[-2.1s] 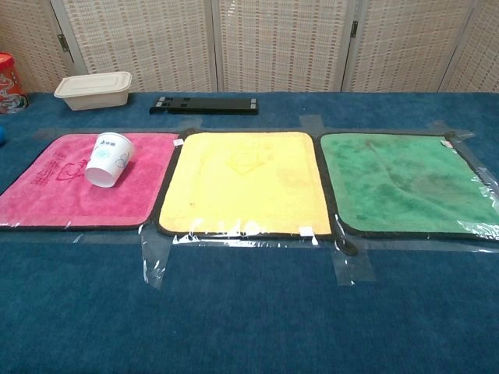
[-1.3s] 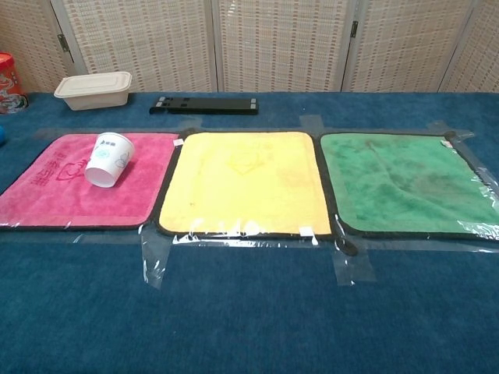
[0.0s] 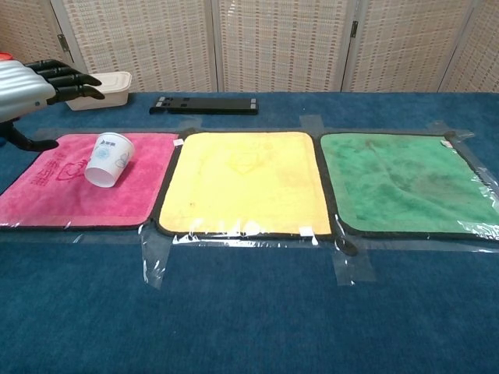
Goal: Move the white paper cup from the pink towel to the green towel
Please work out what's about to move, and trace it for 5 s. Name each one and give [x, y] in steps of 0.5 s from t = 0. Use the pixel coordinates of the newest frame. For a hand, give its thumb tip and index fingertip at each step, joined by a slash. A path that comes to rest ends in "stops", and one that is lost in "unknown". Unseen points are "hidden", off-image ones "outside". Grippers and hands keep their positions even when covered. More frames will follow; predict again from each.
white paper cup: [110, 159] [110, 159] [113, 158] [129, 156] [138, 153] [136, 155] [146, 155] [171, 156] [186, 166] stops
left hand: [57, 144]/[104, 97] [65, 158]/[118, 121] [87, 161]/[138, 127] [117, 160]/[166, 122] [142, 147]/[190, 104] [99, 141]/[148, 105] [116, 145]/[165, 112] [160, 152]/[211, 118] [200, 151]/[257, 114] [205, 140]/[262, 96] [151, 137]/[201, 93]

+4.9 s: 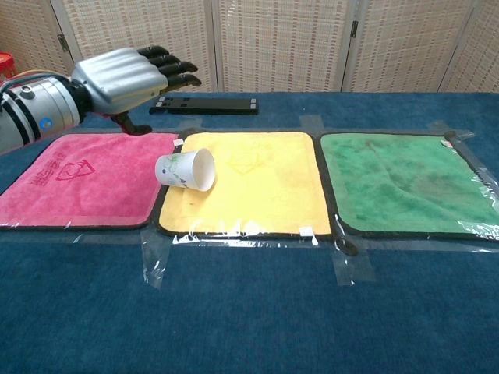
white paper cup: [186, 169] [188, 169] [216, 167] [238, 163] [235, 166] [232, 170] stops
left hand: [151, 129]/[200, 83] [152, 167]/[204, 128] [190, 170]/[242, 129] [222, 169]/[276, 125] [218, 161]/[272, 115] [191, 147]/[238, 97] [128, 130]/[165, 70] [42, 118]/[72, 49] [4, 115]/[33, 37] [0, 115]/[18, 36] outside
right hand: outside outside outside outside outside outside outside outside [412, 178]/[318, 122] [293, 175]/[221, 147] [246, 171]/[201, 160]

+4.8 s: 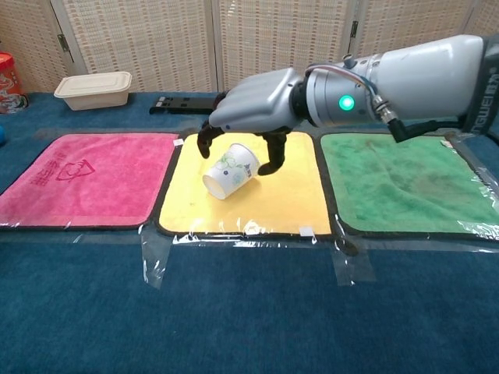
white paper cup: [232, 171] [232, 171] [234, 171] [257, 169] [289, 168] [285, 167] [285, 167] [295, 167] [326, 167] [351, 167] [351, 167]
right hand: [260, 172]/[206, 157] [225, 169]/[193, 166] [224, 177]/[201, 177] [255, 172]/[232, 174] [320, 161]/[294, 162] [313, 140]/[284, 139] [264, 168]/[242, 168] [291, 175]/[269, 175] [342, 173]/[317, 173] [389, 168]/[360, 167] [399, 158]/[368, 157]

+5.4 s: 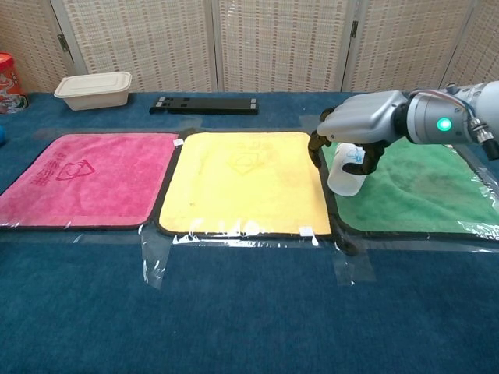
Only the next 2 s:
white paper cup: [351, 167] [373, 168] [395, 168] [368, 163] [360, 161]
right hand: [344, 168]/[319, 167] [380, 171]/[356, 171] [425, 166]/[395, 164] outside outside

